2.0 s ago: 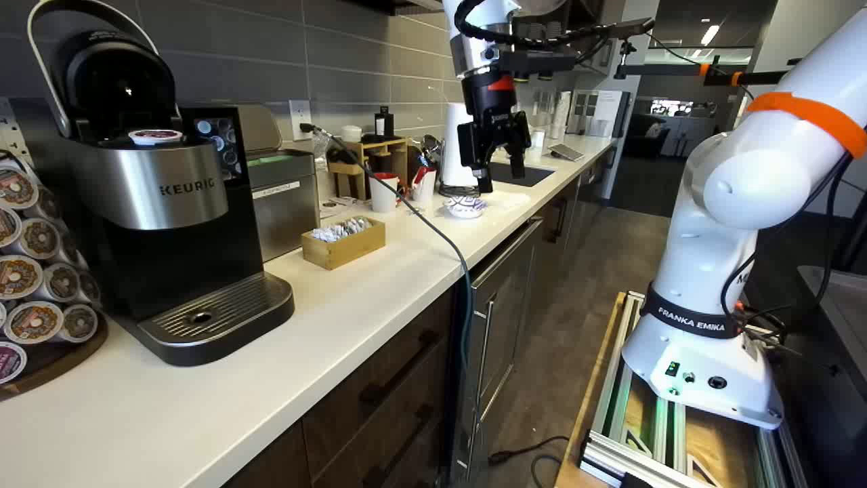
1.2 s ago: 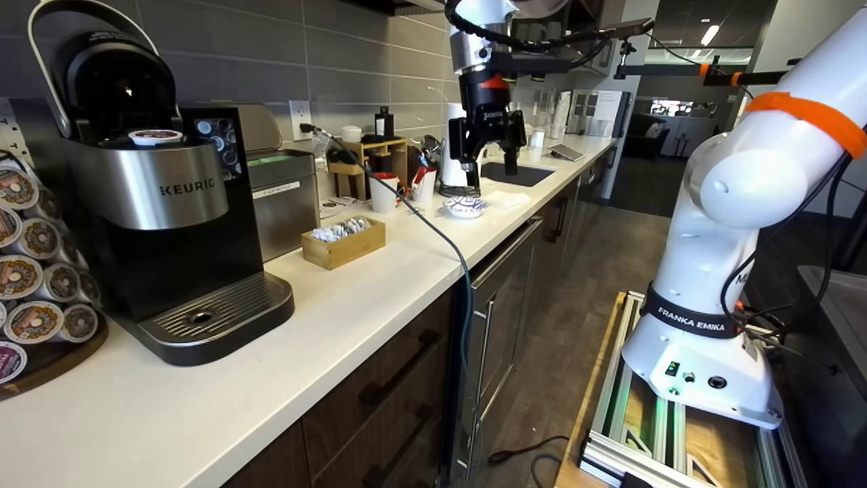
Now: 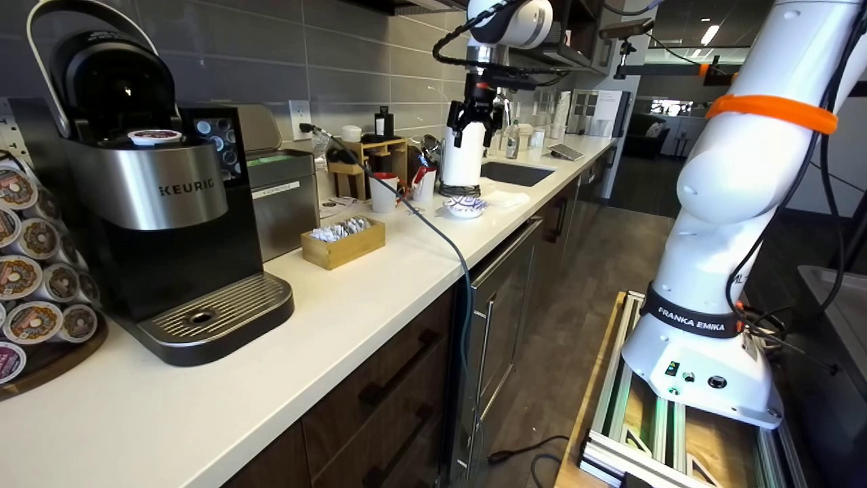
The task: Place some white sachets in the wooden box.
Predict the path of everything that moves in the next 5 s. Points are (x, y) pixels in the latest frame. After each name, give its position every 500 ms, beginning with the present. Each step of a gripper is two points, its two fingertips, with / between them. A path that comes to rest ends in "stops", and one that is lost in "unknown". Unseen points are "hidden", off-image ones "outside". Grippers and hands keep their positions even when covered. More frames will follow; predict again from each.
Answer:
gripper: (485, 147)/(459, 148) (480, 147)/(455, 146) (469, 135)/(445, 135) (452, 152)/(434, 156) (443, 172)/(427, 179) (438, 179)/(423, 186) (438, 180)/(424, 188) (430, 199)/(415, 208) (425, 204)/(409, 213) (426, 208)/(414, 215) (422, 208)/(420, 210)

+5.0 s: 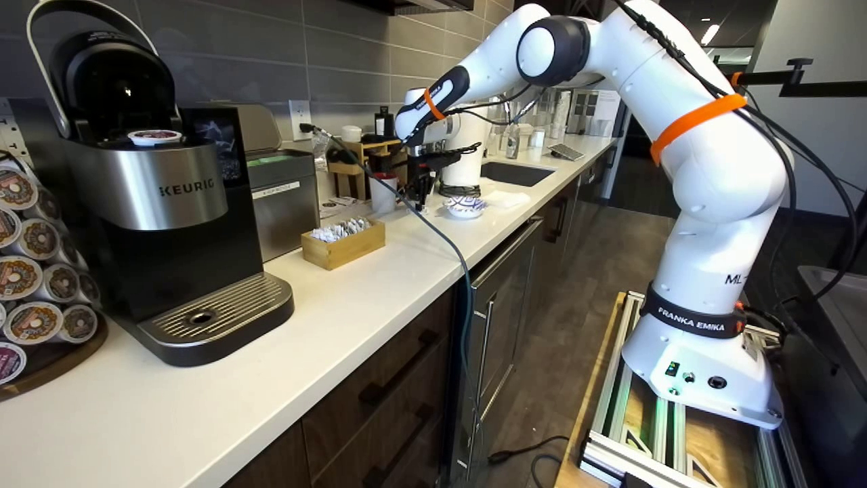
white sachets: (416, 207) (419, 204) (423, 198) (413, 190) (404, 183) (390, 183) (387, 185) (383, 191) (374, 202) (367, 211) (364, 216)
gripper: (422, 208)/(420, 210) (423, 201)/(423, 201) (425, 196)/(425, 196) (427, 188)/(426, 188) (406, 180)/(405, 180) (394, 179)/(394, 179) (391, 181)/(390, 181) (384, 185)/(383, 185) (374, 196)/(374, 196) (370, 206)/(369, 206) (365, 211)/(365, 211)

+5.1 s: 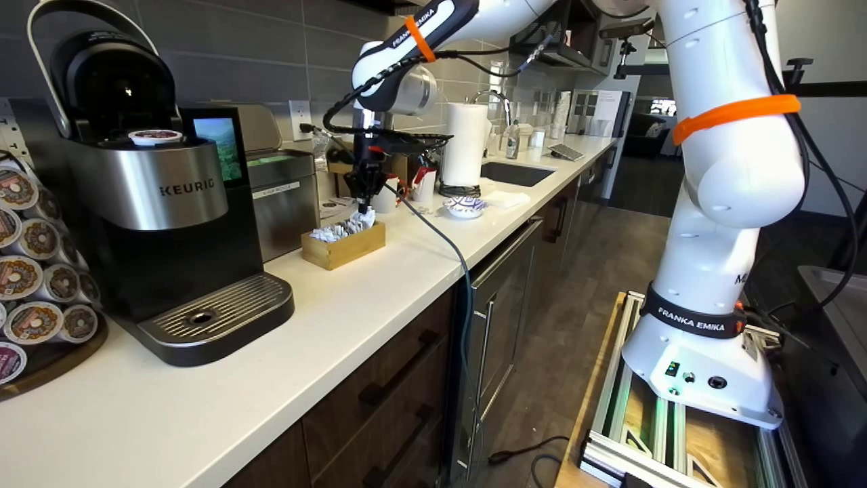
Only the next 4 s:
gripper: (364, 213)/(363, 213) (362, 214)/(362, 214) (362, 215)/(361, 215) (354, 225)/(354, 225) (352, 224)/(352, 224) (355, 218)/(354, 218) (360, 223)/(358, 224) (361, 211)/(342, 216) (369, 185)/(340, 190)

